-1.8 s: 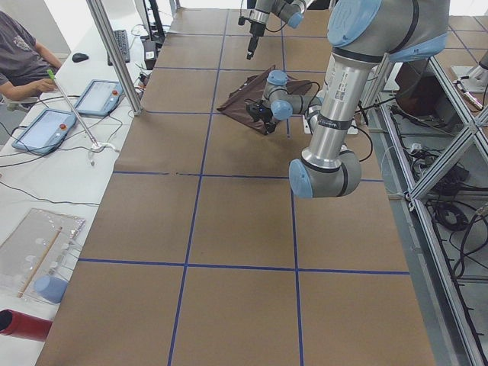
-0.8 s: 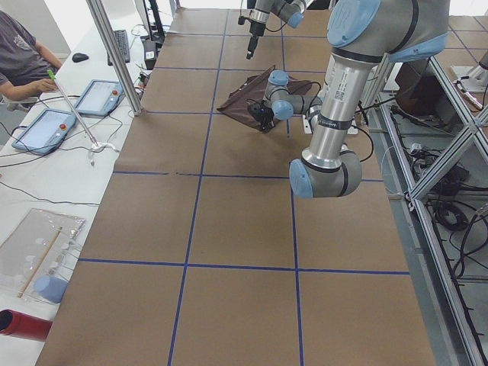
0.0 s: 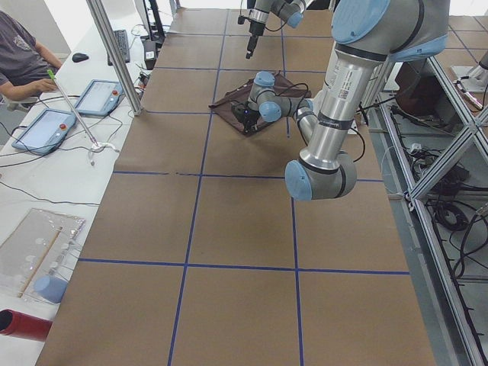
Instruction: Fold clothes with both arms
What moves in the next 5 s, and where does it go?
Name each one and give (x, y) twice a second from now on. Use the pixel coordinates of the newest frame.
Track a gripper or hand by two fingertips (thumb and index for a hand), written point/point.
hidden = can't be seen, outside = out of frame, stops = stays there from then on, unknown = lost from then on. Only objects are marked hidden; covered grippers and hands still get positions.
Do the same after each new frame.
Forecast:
dark brown cloth: (258, 102) (247, 107) (236, 111) (230, 114) (228, 115) stops
robot's left gripper: (245, 134)/(244, 134) (214, 140)/(213, 140) (187, 133)/(187, 133) (177, 130)/(177, 129) (174, 134)/(174, 133) (175, 129)/(175, 118) (188, 125)/(187, 110) (194, 125)/(194, 109) stops
robot's right gripper: (247, 59)/(250, 57) (247, 59)/(250, 57) (247, 59)/(250, 57) (247, 60)/(250, 57) (247, 60)/(249, 58) (247, 63)/(249, 59) (247, 75)/(248, 67) (257, 95)/(256, 84) (266, 98)/(262, 88) (268, 102)/(265, 91) (270, 104)/(267, 92)

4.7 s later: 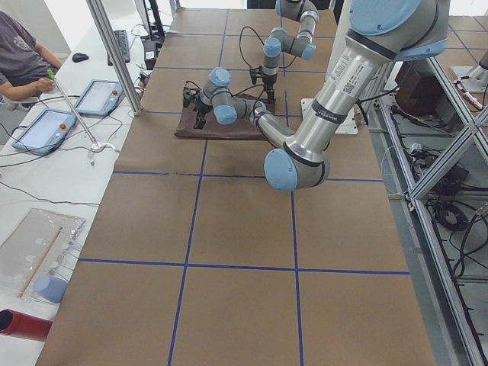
seated person's hand: (53, 80)/(55, 85) (50, 82)/(52, 87) (48, 84)/(50, 89) (46, 85)/(47, 91) (45, 87)/(46, 93) (43, 89)/(44, 95) (42, 91)/(42, 97) (41, 92)/(41, 97) stops
robot's left gripper: (195, 128)/(195, 112) (195, 128)/(195, 112) (195, 128)/(195, 112) (195, 128)/(195, 112) (195, 127)/(195, 111) (197, 127)/(197, 111) (231, 132)/(225, 116) (264, 138)/(255, 124) (273, 139)/(263, 126) (273, 140)/(264, 129) (271, 139)/(265, 131)
robot's right gripper: (269, 103)/(266, 92) (270, 103)/(267, 92) (271, 102)/(268, 91) (269, 100)/(266, 88) (264, 93)/(263, 81) (259, 88)/(258, 77) (255, 86)/(253, 76) stops

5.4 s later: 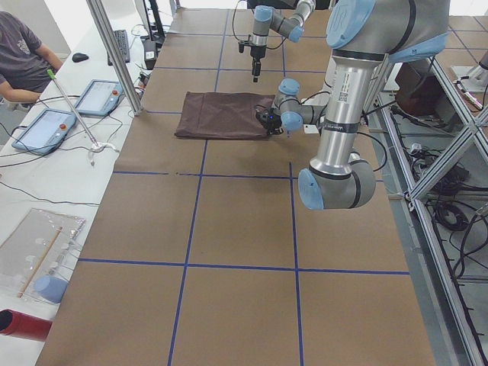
robot's right gripper: (255, 83)/(253, 76) (256, 85)/(257, 78) (262, 93)/(268, 87) (265, 99)/(271, 91) (264, 102)/(270, 94) (264, 101)/(271, 93) (266, 102)/(272, 94) (267, 102)/(272, 95) (267, 102)/(272, 96) (268, 102)/(271, 97) (268, 98)/(269, 98)

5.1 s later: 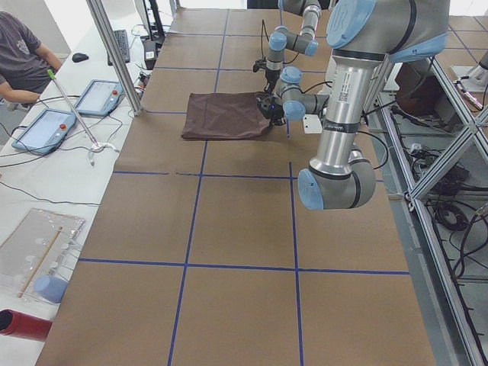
robot's left gripper: (271, 126)/(270, 126) (271, 126)/(270, 125) (271, 125)/(271, 125) (271, 125)/(271, 125) (271, 125)/(271, 125) (270, 125)/(270, 125) (270, 125)/(270, 125) (270, 125)/(270, 125) (271, 125)/(271, 124) (281, 115)/(281, 114) (288, 109)/(288, 109)
robot's right gripper: (268, 98)/(269, 98) (269, 98)/(269, 97) (270, 99)/(271, 98) (269, 101)/(273, 95) (268, 105)/(274, 96) (268, 106)/(273, 97) (269, 105)/(272, 100) (270, 103)/(271, 103) (270, 102)/(270, 101) (277, 96)/(277, 95) (278, 92)/(279, 92)

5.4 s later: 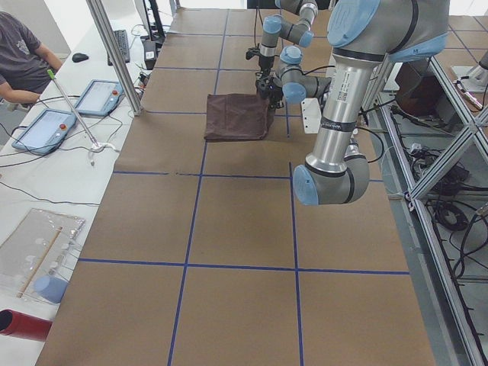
dark brown cloth: (240, 114) (233, 116) (230, 116) stops
robot's left gripper: (269, 108)/(269, 108) (236, 115)/(235, 114) (198, 131)/(196, 123) (188, 137)/(186, 122) (185, 146)/(187, 130) (163, 183)/(175, 166) (158, 213)/(178, 196) (176, 245)/(192, 225) (197, 256)/(210, 231) (202, 265)/(216, 240) (201, 264)/(214, 238)
robot's right gripper: (261, 90)/(261, 90) (236, 93)/(237, 93) (209, 93)/(213, 90) (197, 84)/(205, 77) (196, 59)/(200, 51) (211, 27)/(211, 20) (230, 14)/(228, 8) (236, 15)/(235, 9) (240, 15)/(239, 8) (241, 8)/(241, 3) outside

